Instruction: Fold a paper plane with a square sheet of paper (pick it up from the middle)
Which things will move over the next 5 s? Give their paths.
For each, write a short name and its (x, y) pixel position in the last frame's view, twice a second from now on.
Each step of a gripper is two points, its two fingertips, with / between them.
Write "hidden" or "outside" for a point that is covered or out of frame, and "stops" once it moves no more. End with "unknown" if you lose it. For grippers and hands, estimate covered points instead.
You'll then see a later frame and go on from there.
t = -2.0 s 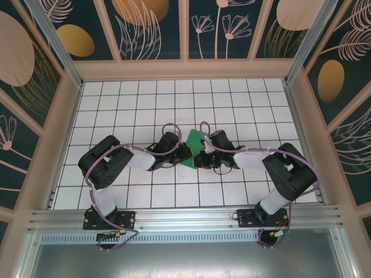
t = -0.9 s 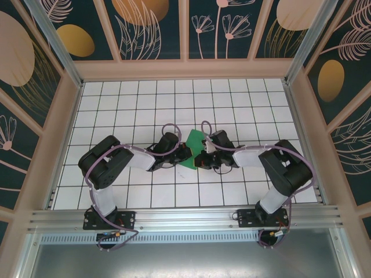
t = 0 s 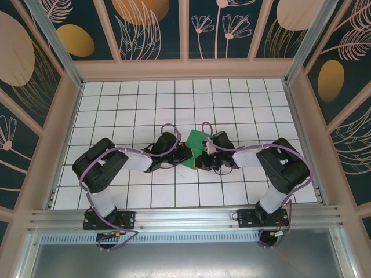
robot's left gripper: (192, 155)/(193, 154) (192, 154)/(193, 154) (191, 152)/(191, 151) (190, 149)/(191, 149) (187, 144)/(188, 144) (185, 139)/(186, 139) (184, 134)/(185, 134) (190, 144)/(190, 144) stops

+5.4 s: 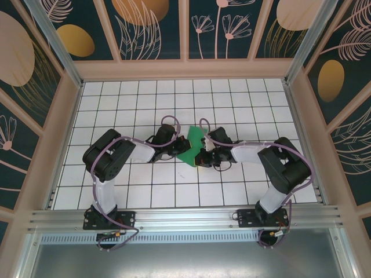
robot's right gripper: (195, 164)/(195, 164) (193, 156)/(194, 156) (192, 168)/(193, 169) (197, 155)/(198, 155) (199, 153)/(199, 154) (199, 153)/(199, 154) (195, 154)/(195, 154) (190, 157)/(191, 158) (190, 162)/(191, 162) stops

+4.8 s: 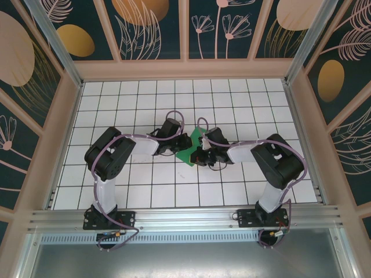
robot's left gripper: (189, 144)/(191, 143) (189, 141)/(191, 141) (186, 135)/(188, 135) (184, 128)/(187, 127) (189, 141)/(190, 140) (191, 146)/(193, 145) (191, 147)/(192, 147) (191, 147)/(193, 146) (191, 147)/(193, 146) (190, 147)/(192, 146) (177, 128)/(181, 126)
robot's right gripper: (191, 161)/(191, 161) (191, 160)/(192, 160) (191, 160)/(192, 160) (190, 155)/(192, 155) (201, 145)/(209, 149) (200, 148)/(207, 152) (200, 149)/(206, 152) (198, 148)/(204, 151) (197, 146)/(202, 149) (199, 147)/(199, 148) (213, 134)/(213, 134)

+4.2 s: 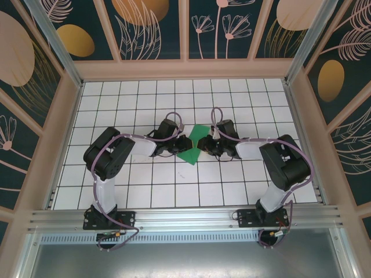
green folded paper: (194, 144) (195, 146) (197, 148) (198, 150) (195, 151) (192, 152) (190, 153) stops
robot's left gripper: (191, 147)/(193, 146) (188, 143)/(191, 141) (163, 127)/(168, 125) (141, 130)/(145, 127) (129, 132)/(134, 129) (171, 145)/(174, 144) (184, 153)/(186, 152) stops
robot's right gripper: (197, 146)/(201, 148) (201, 148)/(201, 148) (221, 138)/(222, 138) (198, 151)/(199, 151) (179, 162)/(186, 158) (210, 148)/(220, 150) (207, 151)/(215, 155) (204, 154)/(211, 158) (202, 155)/(209, 158) (201, 156)/(207, 158) (200, 155)/(205, 157)

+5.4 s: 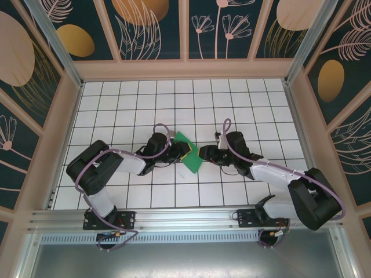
robot's left gripper: (189, 152)/(191, 149) (190, 152)/(193, 148) (190, 154)/(193, 150) (191, 155)/(194, 150) (190, 156)/(193, 151) (191, 155)/(194, 150) (186, 156)/(189, 153) (186, 158)/(187, 156) (185, 157)/(187, 154) (182, 157)/(184, 155) (182, 158)/(184, 157)
robot's right gripper: (198, 153)/(203, 155) (195, 152)/(200, 155) (193, 155)/(198, 157) (194, 153)/(198, 156) (193, 155)/(197, 158) (192, 155)/(197, 158) (193, 156)/(198, 158) (194, 160)/(199, 162) (195, 162)/(200, 165) (194, 161)/(199, 164) (190, 159)/(194, 162)

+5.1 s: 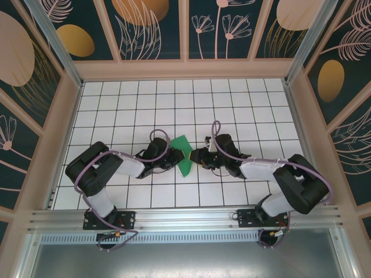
robot's left gripper: (182, 158)/(184, 157) (182, 159)/(186, 156) (184, 160)/(186, 157) (184, 160)/(186, 157) (184, 160)/(187, 157) (185, 159)/(187, 157) (186, 164)/(188, 161) (186, 162)/(188, 159) (187, 162)/(189, 159) (188, 162)/(190, 160) (189, 160)/(190, 160)

